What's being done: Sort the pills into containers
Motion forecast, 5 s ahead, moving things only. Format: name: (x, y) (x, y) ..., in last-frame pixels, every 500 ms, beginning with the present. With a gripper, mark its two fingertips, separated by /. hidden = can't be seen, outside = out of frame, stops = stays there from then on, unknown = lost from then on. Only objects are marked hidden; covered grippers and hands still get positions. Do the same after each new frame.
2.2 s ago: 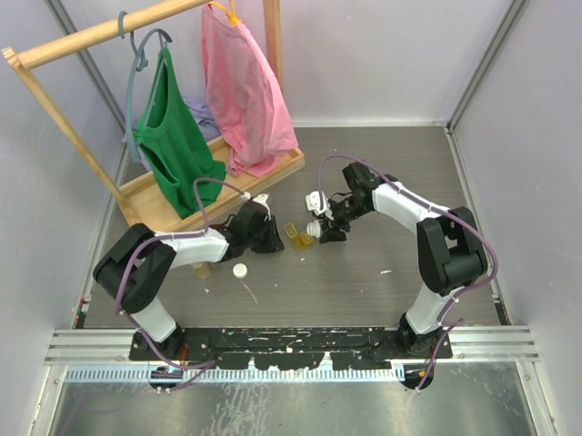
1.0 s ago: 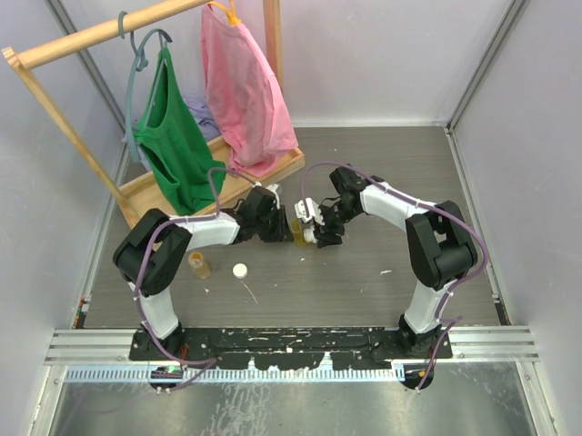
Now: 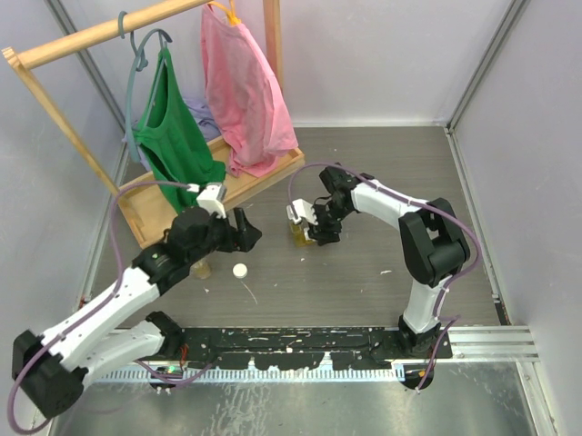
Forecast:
robot's left gripper: (236, 230)/(260, 231) (219, 240)/(245, 242) (216, 242)/(243, 244) stops

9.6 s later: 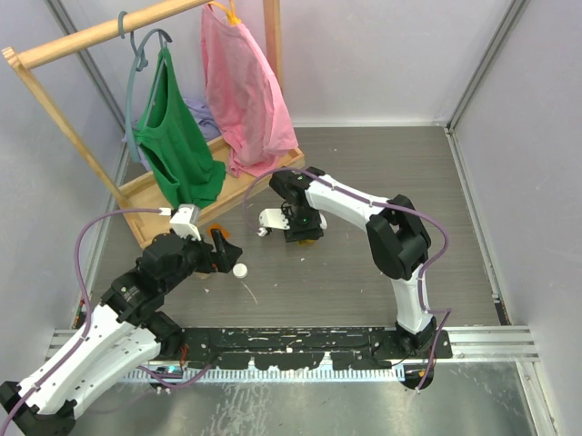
white pill bottle: (315, 223) (303, 223) (316, 237) (320, 235) (323, 234) (323, 235) (323, 235) (323, 235) (324, 236) (321, 238) (319, 240)
white bottle cap: (240, 271) (240, 271) (240, 271) (240, 271) (240, 271) (240, 271) (243, 268) (266, 254) (287, 241) (294, 240) (301, 238)
robot's left gripper: (213, 246)/(241, 248) (223, 246)/(249, 250) (246, 252)/(276, 261) (233, 260)/(253, 262) (230, 268)/(251, 270) (230, 269)/(248, 271) (233, 269)/(245, 269) (254, 252)/(265, 252) (287, 239)/(291, 237) (297, 237)/(300, 234) (299, 238)/(302, 235)
robot's right gripper: (316, 238)/(311, 222) (307, 236)/(305, 219) (309, 253)/(306, 238) (313, 247)/(309, 229) (314, 250)/(310, 233) (314, 251)/(310, 234) (315, 252)/(310, 236) (315, 252)/(312, 236) (318, 252)/(316, 234) (313, 256)/(311, 238) (313, 256)/(311, 239)

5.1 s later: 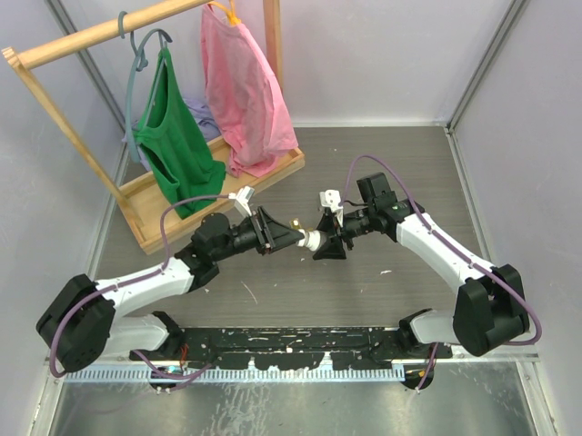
robot's left gripper: (299, 238)/(302, 235) (302, 239)/(306, 236) (299, 243)/(304, 240) (300, 241)/(304, 238) (302, 241)/(307, 238) (302, 243)/(306, 239) (301, 243)/(307, 239) (304, 243)/(309, 238) (304, 245)/(309, 245) (302, 238)/(308, 241) (292, 240)/(304, 248)
robot's right gripper: (313, 256)/(311, 239) (314, 257)/(312, 240) (314, 255)/(312, 238) (312, 257)/(310, 240) (312, 258)/(309, 240) (312, 259)/(309, 241) (311, 257)/(310, 240) (312, 258)/(312, 241) (311, 264)/(308, 251) (308, 259)/(304, 248) (307, 254)/(302, 241)

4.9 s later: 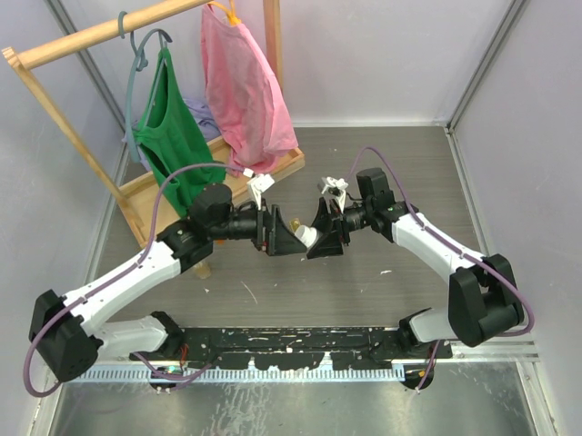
robot's left gripper: (294, 239)/(306, 247) (276, 237)/(291, 240) (282, 233)/(305, 231) (291, 236)/(309, 233) (297, 238)/(310, 236) (301, 240)/(311, 238) (299, 238)/(307, 239) (296, 240)/(302, 245) (291, 240)/(299, 248) (280, 245)/(293, 256) (270, 233)/(284, 238)

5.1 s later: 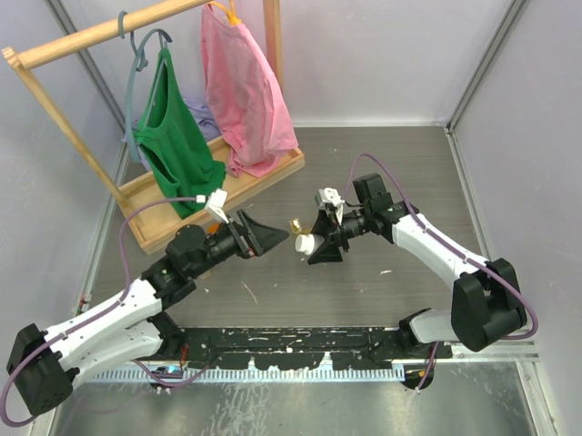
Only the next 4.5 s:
robot's left gripper: (273, 234)/(287, 232) (281, 230)/(304, 222) (291, 236)/(307, 229) (294, 240)/(308, 232) (300, 240)/(311, 234) (305, 236)/(313, 234) (307, 228)/(316, 237) (274, 225)/(290, 239) (276, 231)/(295, 220) (290, 238)/(309, 224)

